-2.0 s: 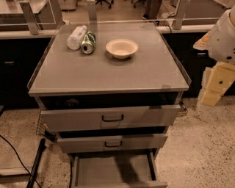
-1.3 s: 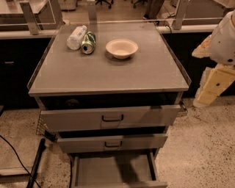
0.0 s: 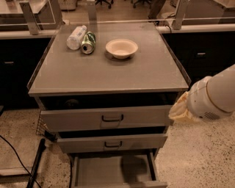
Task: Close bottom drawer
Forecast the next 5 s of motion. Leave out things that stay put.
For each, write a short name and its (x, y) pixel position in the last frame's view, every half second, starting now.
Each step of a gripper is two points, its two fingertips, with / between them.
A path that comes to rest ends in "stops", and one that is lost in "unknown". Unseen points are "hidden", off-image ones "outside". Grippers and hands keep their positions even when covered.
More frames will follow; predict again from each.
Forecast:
robot gripper with yellow fingers: (170, 113)/(170, 117) (169, 121)/(169, 125) (167, 131)/(167, 135) (165, 140)/(165, 144) (164, 142)/(163, 147) (164, 156)/(164, 160) (162, 174)/(163, 178) (162, 174)/(162, 178) (161, 181)/(161, 184) (160, 186)/(161, 187) (161, 187)/(162, 187)

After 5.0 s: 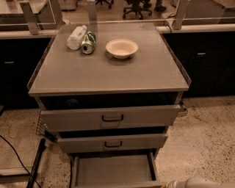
robot gripper with yellow fingers: (161, 187)/(162, 187) outside outside outside outside outside outside outside outside outside (148, 182)/(145, 184)

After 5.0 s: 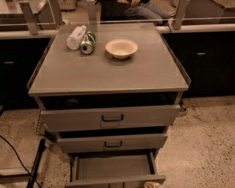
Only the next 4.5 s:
grey drawer with black handle: (115, 168) (115, 165) (115, 162) (114, 161) (114, 158) (114, 155) (114, 153) stops
robot gripper with yellow fingers: (148, 182)/(145, 184) (147, 178)/(144, 180) (146, 174)/(143, 176) (144, 170)/(141, 172) (142, 165)/(140, 167) (142, 162)/(139, 164) (141, 159)/(138, 161) (141, 161)/(139, 163) (142, 168)/(140, 170) (143, 172)/(141, 174)

